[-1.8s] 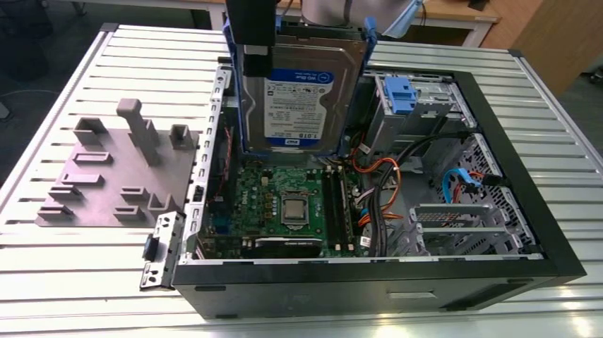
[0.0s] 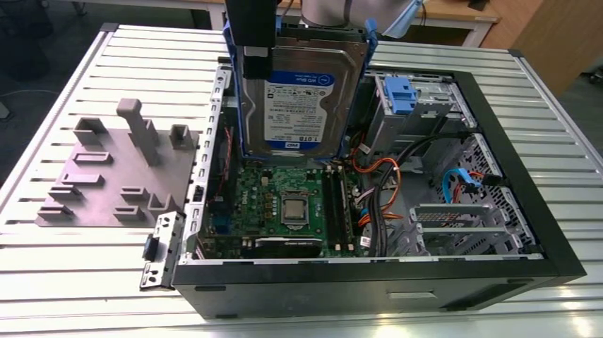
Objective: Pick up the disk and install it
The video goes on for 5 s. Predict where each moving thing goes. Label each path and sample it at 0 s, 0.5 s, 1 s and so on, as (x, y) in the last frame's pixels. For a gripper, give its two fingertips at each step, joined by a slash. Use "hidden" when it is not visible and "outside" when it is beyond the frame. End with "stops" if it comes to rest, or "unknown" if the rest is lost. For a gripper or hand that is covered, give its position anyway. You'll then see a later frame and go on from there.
hard disk in blue caddy: (297, 98) (297, 98) (297, 98) (298, 98) (299, 98) (300, 98) (302, 98) (306, 98) (310, 99) (322, 102) (332, 103)
gripper: (263, 56)/(261, 74) (263, 56)/(261, 74) (263, 56)/(261, 74) (264, 56)/(262, 74) (265, 56)/(264, 75) (265, 56)/(264, 75) (270, 56)/(268, 75) (273, 57)/(272, 75) (274, 59)/(272, 78) (285, 61)/(285, 80) (301, 62)/(302, 81)

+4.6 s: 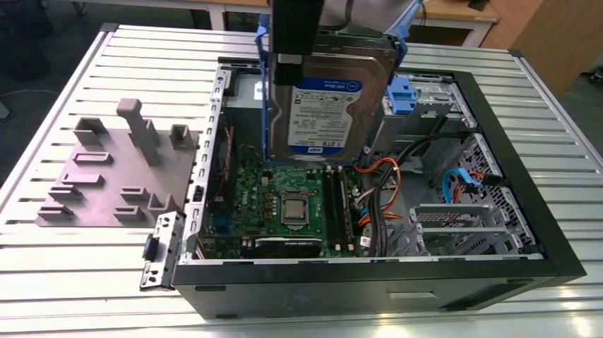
hard disk in blue caddy: (324, 102) (334, 103) (335, 109) (333, 119) (332, 126) (329, 136) (329, 136) (334, 135) (339, 134) (344, 134) (347, 137)
gripper: (290, 62)/(289, 80) (302, 63)/(303, 81) (303, 67)/(304, 86) (302, 75)/(303, 94) (301, 84)/(302, 104) (300, 100)/(300, 119) (300, 100)/(300, 119) (308, 100)/(309, 120) (314, 101)/(315, 121) (315, 101)/(316, 120) (316, 97)/(318, 117)

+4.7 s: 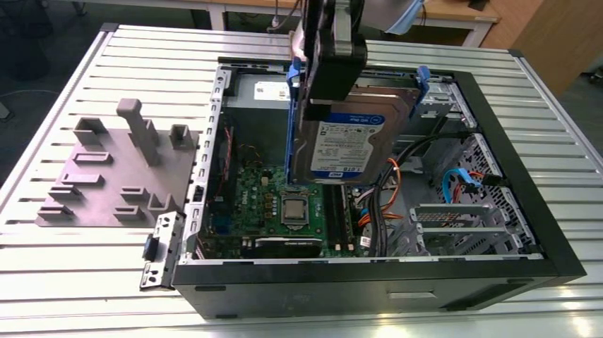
hard disk in blue caddy: (346, 133) (348, 139) (364, 142) (381, 145) (389, 149) (393, 160) (398, 170) (418, 170) (437, 171) (456, 172) (469, 173)
gripper: (316, 96)/(317, 116) (317, 100)/(319, 120) (331, 105)/(333, 126) (352, 106)/(356, 127) (361, 110)/(365, 131) (364, 120)/(369, 142) (368, 130)/(373, 153) (389, 132)/(395, 155) (413, 132)/(421, 155) (433, 133)/(441, 156) (453, 135)/(463, 158)

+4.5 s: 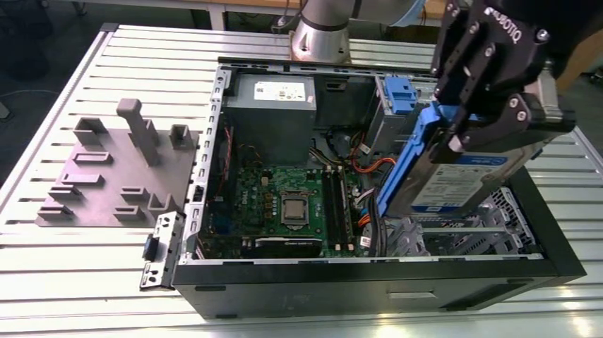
hard disk in blue caddy: (456, 172) (469, 173) (481, 174) (494, 175) (498, 176) (497, 178) (496, 179) (494, 181) (492, 183) (489, 185) (486, 188)
gripper: (433, 133)/(441, 156) (453, 135)/(463, 158) (470, 137)/(480, 159) (476, 139)/(487, 162) (480, 142)/(491, 164) (481, 143)/(492, 165) (480, 145)/(491, 167) (478, 147)/(489, 169) (477, 150)/(487, 172) (474, 153)/(484, 175) (471, 157)/(481, 179)

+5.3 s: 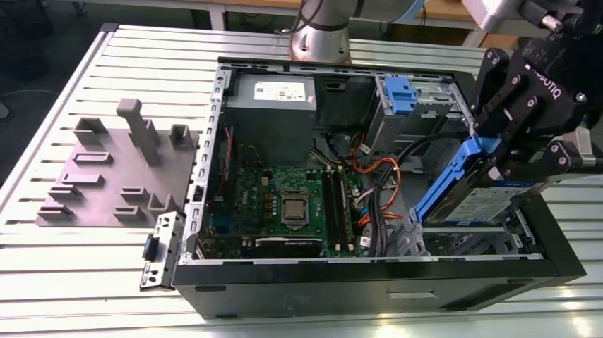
hard disk in blue caddy: (484, 190) (479, 194) (478, 195) (469, 205) (446, 229) (442, 234) stops
gripper: (469, 160)/(479, 181) (464, 165)/(474, 187) (464, 166)/(473, 187) (464, 166)/(473, 188) (460, 166)/(472, 194) (456, 172)/(467, 198) (455, 183)/(460, 196) (453, 194)/(454, 194) (450, 198)/(450, 199) (446, 202)/(446, 203) (445, 201)/(445, 202)

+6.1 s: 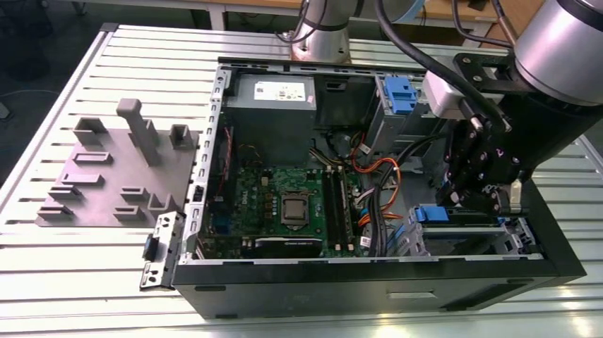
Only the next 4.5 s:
gripper: (445, 201)/(446, 201) (452, 201)/(453, 201) (454, 200)/(454, 201) (455, 199)/(455, 199) (455, 198)/(455, 198) (457, 198)/(458, 198) (458, 198)/(458, 198) (458, 198)/(458, 198) (459, 198)/(459, 198) (465, 198)/(465, 198)

